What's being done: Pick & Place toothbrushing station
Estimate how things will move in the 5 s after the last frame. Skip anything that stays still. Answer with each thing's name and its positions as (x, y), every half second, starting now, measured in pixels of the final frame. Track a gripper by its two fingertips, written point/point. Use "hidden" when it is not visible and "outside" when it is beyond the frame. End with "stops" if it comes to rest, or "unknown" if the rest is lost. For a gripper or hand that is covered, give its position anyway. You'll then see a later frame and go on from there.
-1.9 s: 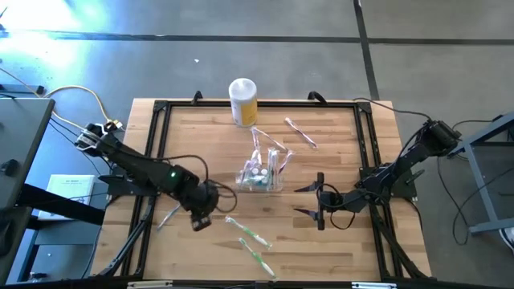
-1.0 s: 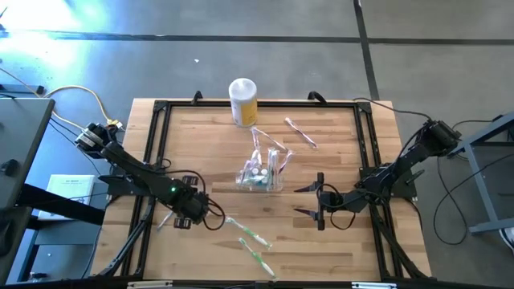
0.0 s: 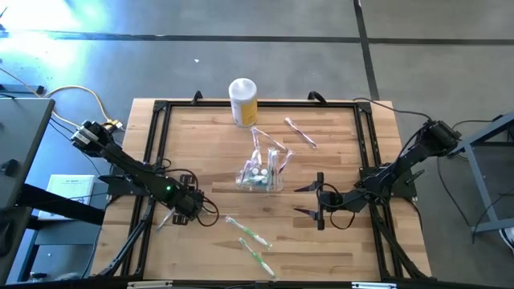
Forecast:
pale mint wrapped toothbrush: hidden hidden (225, 214) (242, 216) (264, 218) (273, 218) (273, 219) (278, 215) (286, 208) (294, 201) (295, 191)
robot's left gripper: (193, 197)/(192, 205) (195, 202)/(195, 203) (225, 205)/(225, 205) (247, 229)/(246, 230) (274, 227)/(274, 227) (281, 224)/(280, 224) (279, 224)/(278, 223) (280, 222)/(277, 222) (280, 223)/(272, 221) (248, 212)/(243, 219) (232, 195)/(228, 205)
robot's right gripper: (293, 208)/(294, 192) (291, 204)/(291, 189) (294, 217)/(291, 201) (292, 215)/(289, 203) (286, 203)/(283, 192) (278, 209)/(274, 198) (271, 214)/(269, 204) (270, 209)/(269, 208) (271, 208)/(270, 208) (281, 202)/(281, 201) (304, 187)/(304, 186)

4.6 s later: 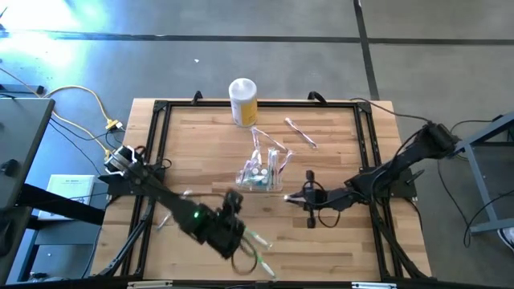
pale mint wrapped toothbrush: (296, 199) (295, 189) (295, 178) (292, 170) (281, 170) (278, 170) stops
robot's left gripper: (243, 206)/(238, 215) (230, 195)/(227, 205) (228, 192)/(226, 203) (231, 201)/(228, 211) stops
robot's right gripper: (285, 199)/(285, 198) (307, 189)/(307, 188) (302, 189)/(302, 188) (295, 169)/(295, 168) (282, 169)/(282, 169) (280, 172)/(280, 171) (280, 172)/(280, 171) (280, 172)/(280, 172) (280, 175)/(280, 172) (279, 180)/(280, 170) (281, 183)/(281, 170)

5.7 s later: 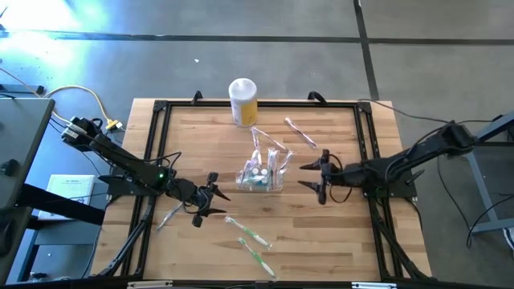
pink wrapped toothbrush: (301, 133) (301, 133) (301, 133) (301, 133) (301, 133) (304, 133) (309, 134) (311, 139) (301, 165) (291, 190) (283, 204)
robot's left gripper: (231, 201)/(227, 212) (231, 201)/(228, 211) (231, 201)/(228, 211) (232, 202)/(229, 213) (235, 204)/(232, 214) (237, 203)/(234, 213) (235, 216)/(230, 226) (239, 212)/(234, 223) (243, 202)/(240, 214) (255, 204)/(253, 216) (269, 199)/(267, 211)
robot's right gripper: (298, 181)/(299, 169) (306, 157)/(311, 148) (314, 138)/(322, 132) (306, 138)/(313, 132) (306, 142)/(313, 137) (311, 139)/(311, 138) (314, 136)/(315, 136) (319, 141)/(320, 141) (315, 169)/(315, 168) (297, 204)/(297, 203) (286, 201)/(286, 200)

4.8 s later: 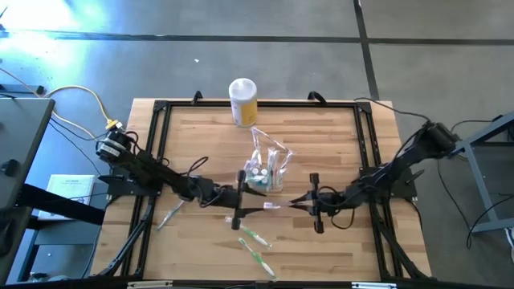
pink wrapped toothbrush: (285, 206) (280, 203) (276, 200) (274, 198) (274, 197) (274, 197) (273, 199) (269, 198) (255, 192) (240, 181) (237, 169)
robot's left gripper: (267, 198)/(266, 210) (269, 196)/(268, 208) (269, 193)/(269, 205) (269, 194)/(269, 206) (270, 191)/(270, 201) (270, 196)/(270, 197) (270, 199)/(270, 199) (266, 198)/(266, 198) (252, 191)/(252, 191) (241, 180)/(241, 181) (239, 160)/(239, 160)
robot's right gripper: (289, 205)/(289, 203) (283, 200)/(283, 199) (281, 200)/(281, 199) (281, 199)/(281, 198) (281, 198)/(280, 197) (281, 199)/(281, 197) (282, 204)/(282, 201) (283, 203)/(283, 198) (291, 204)/(292, 195) stops

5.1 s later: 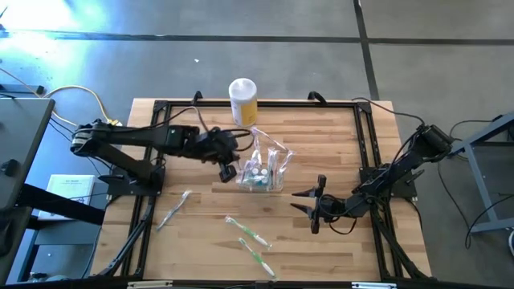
robot's left gripper: (239, 156)/(239, 156) (242, 162)/(242, 163) (244, 165)/(244, 166) (247, 165)/(247, 166) (244, 162)/(247, 168) (249, 156)/(251, 162) (227, 161)/(229, 167) (208, 189)/(209, 197) (185, 197)/(188, 203) (178, 200)/(182, 205) (180, 200)/(184, 205)

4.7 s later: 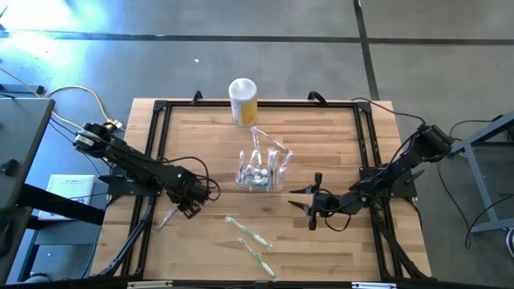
pale blue wrapped toothbrush: (173, 210) (173, 210) (174, 210) (177, 207) (197, 201) (239, 205) (260, 205) (267, 204) (271, 206) stops
robot's left gripper: (180, 201)/(184, 206) (179, 200)/(183, 205) (177, 201)/(181, 205) (183, 199)/(183, 200) (205, 197)/(205, 198) (251, 207)/(251, 207) (272, 202)/(272, 202) (275, 203)/(275, 203) (283, 206)/(283, 206) stops
robot's right gripper: (288, 201)/(289, 193) (288, 201)/(289, 193) (288, 201)/(289, 193) (288, 201)/(289, 193) (288, 201)/(289, 193) (288, 203)/(289, 195) (286, 210)/(285, 201) (282, 206)/(281, 197) stops

